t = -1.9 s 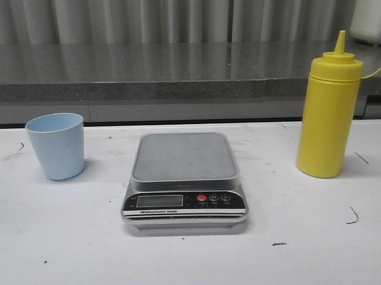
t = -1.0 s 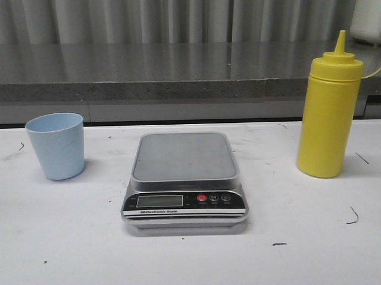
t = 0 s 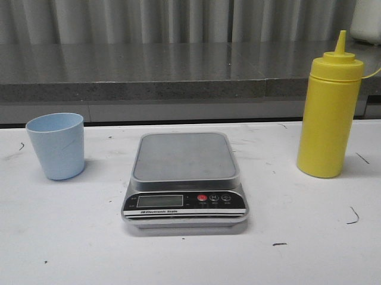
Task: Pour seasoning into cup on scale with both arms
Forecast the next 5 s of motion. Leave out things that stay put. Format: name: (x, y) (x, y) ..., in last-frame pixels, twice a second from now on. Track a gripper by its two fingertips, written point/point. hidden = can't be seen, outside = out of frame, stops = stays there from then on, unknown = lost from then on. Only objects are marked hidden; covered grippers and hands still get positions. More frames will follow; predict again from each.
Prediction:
light blue cup: (57, 146) (57, 146) (57, 146) (57, 146) (57, 146) (57, 146) (58, 144) (87, 91) (177, 101) (180, 122) (180, 122)
robot's left gripper: outside outside outside outside outside (20, 127)/(50, 128) (38, 140)/(44, 140) (73, 80)/(75, 80) (161, 91)/(163, 91) (164, 114)/(170, 115) (138, 78)/(162, 80)

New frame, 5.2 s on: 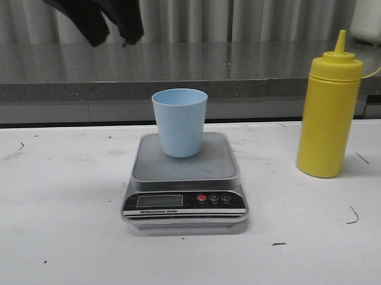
yellow squeeze bottle: (329, 113) (329, 113) (329, 113) (329, 113) (329, 113) (329, 113) (329, 113) (328, 111) (320, 103) (305, 90) (290, 77)
robot's left gripper: (110, 43)/(136, 44) outside outside stops
robot's right gripper: outside outside outside outside outside (347, 134)/outside (307, 141)/(348, 138) (293, 130)/(325, 129) (297, 110)/(330, 107) (304, 56)/(330, 36) (289, 76)/(297, 47)

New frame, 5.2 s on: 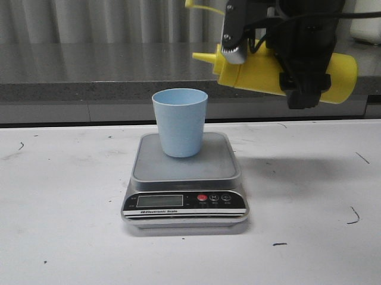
yellow squeeze bottle: (283, 71) (271, 56) (259, 42) (309, 35) (345, 41) (331, 76) (321, 100) (329, 108) stops
robot's right gripper: (293, 96)/(292, 66) (282, 61)/(268, 31) (274, 54)/(259, 25) (306, 46)/(334, 24) (317, 67)/(349, 57) (290, 102)/(318, 95) (290, 121)/(318, 118) (291, 130)/(325, 126) (326, 156)/(365, 152) outside outside

